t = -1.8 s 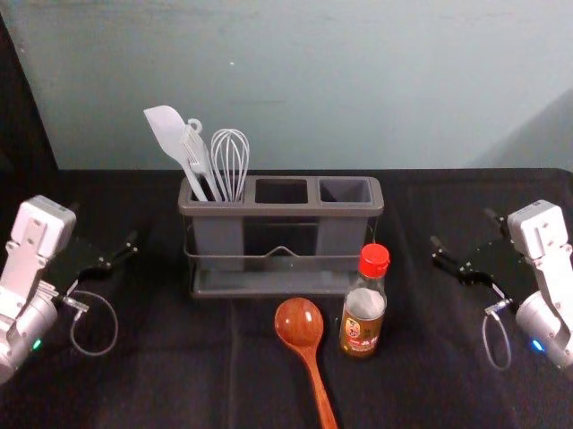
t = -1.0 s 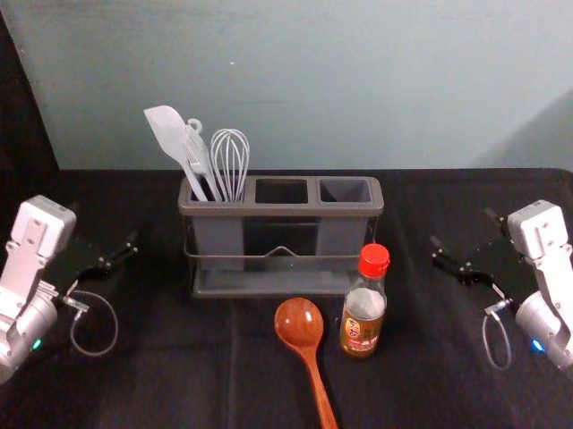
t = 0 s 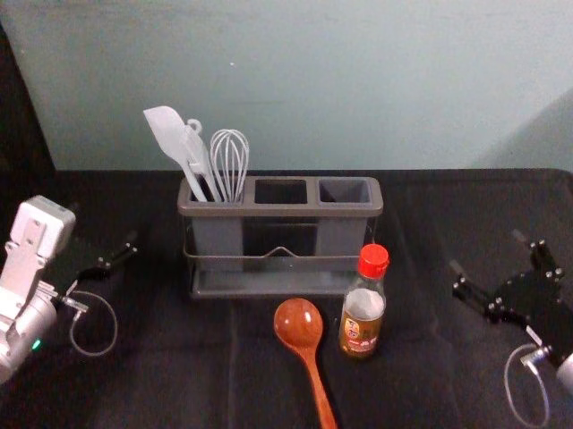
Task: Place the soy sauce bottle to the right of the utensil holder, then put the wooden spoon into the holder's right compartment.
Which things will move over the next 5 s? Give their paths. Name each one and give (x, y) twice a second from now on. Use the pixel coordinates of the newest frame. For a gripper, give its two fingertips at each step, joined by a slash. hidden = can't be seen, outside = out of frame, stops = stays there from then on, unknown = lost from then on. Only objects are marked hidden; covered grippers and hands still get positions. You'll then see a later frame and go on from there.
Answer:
soy sauce bottle with red cap: (364, 303) (364, 303) (364, 303) (364, 303) (364, 303) (374, 294) (405, 273) (422, 253) (406, 237) (401, 233) (400, 234)
robot's right gripper: (455, 264)/(513, 234) (394, 290)/(445, 255) (348, 273)/(400, 239) (333, 263)/(384, 230) (337, 262)/(382, 233) (355, 255)/(375, 242) (405, 228)/(427, 216) (417, 209)/(438, 198) (398, 193)/(418, 183) (396, 189)/(416, 181) (392, 183)/(439, 164)

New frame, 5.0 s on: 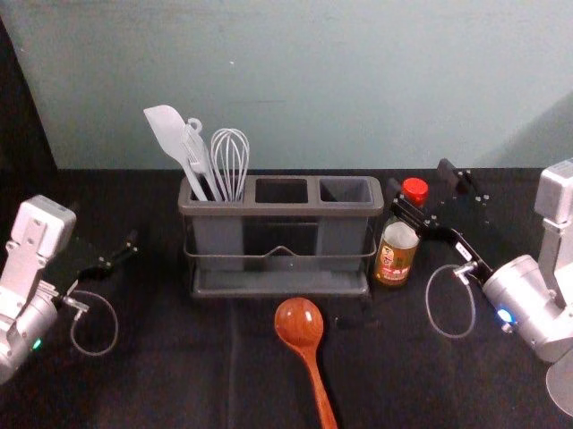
robot's right gripper: (392, 183)/(439, 164) (362, 209)/(417, 179) (317, 273)/(368, 239) (295, 317)/(341, 281) (295, 316)/(342, 280) (296, 315)/(343, 279) (292, 331)/(342, 295) (294, 359)/(345, 323) (292, 358)/(341, 326) (276, 345)/(324, 314) (273, 342)/(321, 312)

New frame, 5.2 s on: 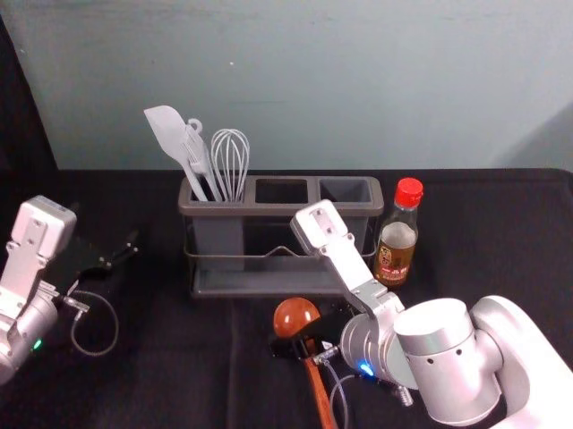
wooden spoon: (306, 357) (306, 357) (306, 357) (307, 357) (308, 357) (307, 358) (308, 361) (329, 350) (378, 322) (391, 310) (397, 305)
robot's right gripper: (273, 341)/(321, 311) (271, 340)/(319, 310) (271, 335)/(319, 306) (271, 334)/(319, 306) (271, 331)/(316, 304) (272, 329)/(313, 305) (269, 345)/(310, 317) (283, 328)/(325, 291) (336, 276)/(383, 230) (352, 267)/(403, 218) (352, 267)/(404, 218)

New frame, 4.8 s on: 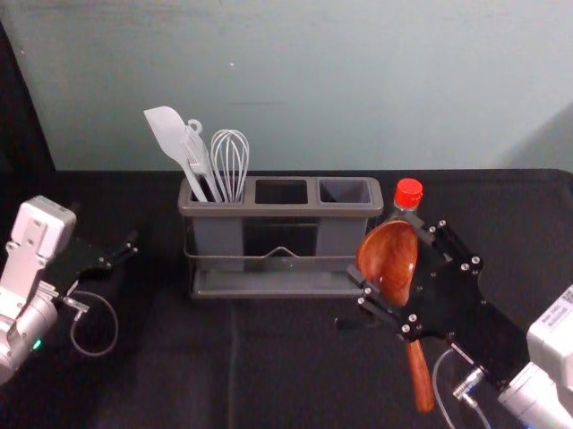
wooden spoon: (397, 305) (397, 305) (394, 260) (381, 199) (367, 153) (354, 112) (345, 99) (340, 116) (341, 140) (342, 163) (343, 179)
robot's right gripper: (352, 267)/(404, 218) (352, 267)/(404, 218) (351, 227)/(401, 177) (338, 167)/(388, 116) (326, 106)/(381, 53) (314, 80)/(370, 30) (307, 67)/(362, 21) (304, 78)/(359, 36) (307, 100)/(361, 62) (307, 128)/(359, 92) (314, 139)/(365, 105)

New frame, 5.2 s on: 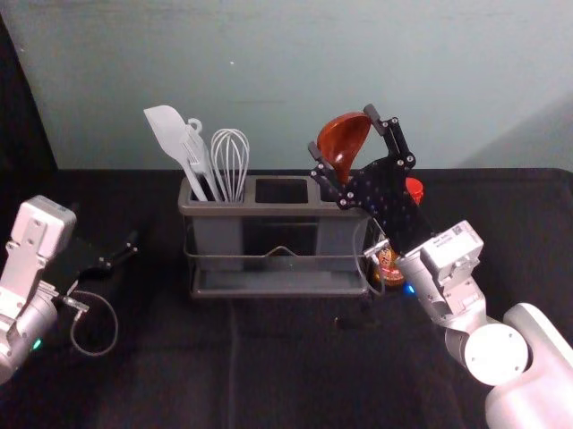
wooden spoon: (343, 181) (356, 204) (361, 198) stops
robot's right gripper: (312, 142)/(366, 107) (315, 137)/(378, 98) (365, 103)/(439, 64) (433, 97)/(515, 62) (444, 101)/(527, 66) (493, 126)/(571, 101) (489, 203)/(554, 183) (472, 241)/(531, 218) (440, 216)/(493, 192) stops

